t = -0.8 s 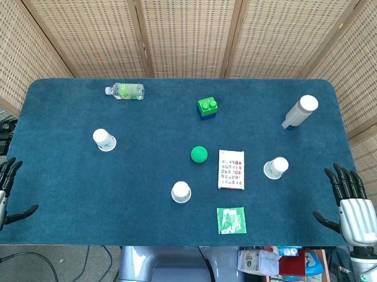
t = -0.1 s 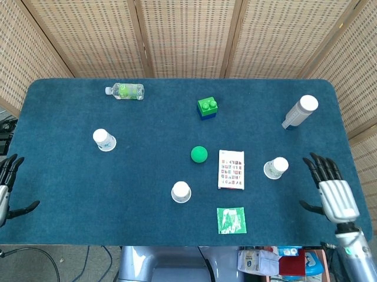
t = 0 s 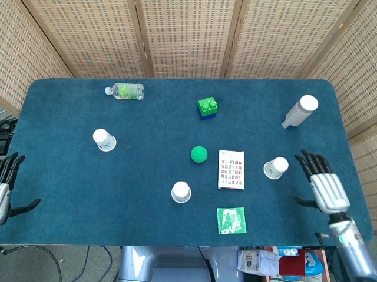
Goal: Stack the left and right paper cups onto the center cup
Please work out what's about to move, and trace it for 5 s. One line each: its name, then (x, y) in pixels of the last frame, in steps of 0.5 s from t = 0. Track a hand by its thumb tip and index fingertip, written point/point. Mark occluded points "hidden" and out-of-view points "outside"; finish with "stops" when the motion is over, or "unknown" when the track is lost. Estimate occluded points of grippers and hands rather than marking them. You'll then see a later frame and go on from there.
white paper cup: (276, 168) (276, 168) (276, 168) (274, 167) (259, 169) (217, 180) (184, 186) (179, 187) (180, 189) stops
left robot hand: (40, 200)/(25, 156) (42, 198)/(29, 155) (42, 197)/(28, 154) (42, 197)/(28, 154) (42, 197)/(28, 155) (43, 198)/(30, 155) (42, 199)/(29, 155) (41, 198)/(27, 155) (41, 198)/(27, 155) (40, 196)/(26, 153) (46, 185)/(33, 142)
right robot hand: (294, 197)/(295, 155) (287, 183)/(285, 147) (282, 179)/(280, 152) (279, 173)/(281, 155) (266, 176)/(266, 156) (227, 187)/(219, 166) (193, 192)/(184, 172) (188, 192)/(176, 174) (187, 194)/(176, 176) (205, 191)/(188, 163) (236, 189)/(221, 152)

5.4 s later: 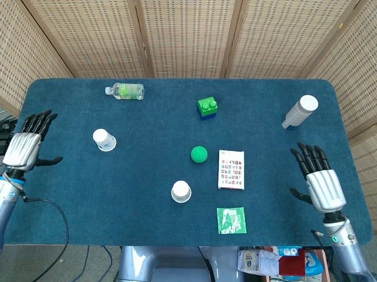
white paper cup: (104, 140) (104, 140) (105, 139) (106, 138) (105, 139) (108, 137) (125, 139) (151, 165) (169, 184) (176, 187) (178, 186)
left robot hand: (62, 158)/(57, 114) (90, 150)/(93, 111) (99, 150)/(102, 118) (103, 145)/(103, 125) (102, 145)/(102, 125) (104, 143)/(103, 124) (119, 145)/(120, 125) (143, 171)/(150, 151) (160, 189)/(171, 170) (167, 192)/(177, 173) (169, 192)/(180, 173)
right robot hand: (290, 189)/(291, 149) (303, 192)/(309, 152) (307, 190)/(315, 149) (307, 189)/(316, 149) (306, 190)/(314, 149) (305, 190)/(313, 150) (306, 190)/(313, 149) (307, 190)/(315, 149) (308, 190)/(318, 149) stops

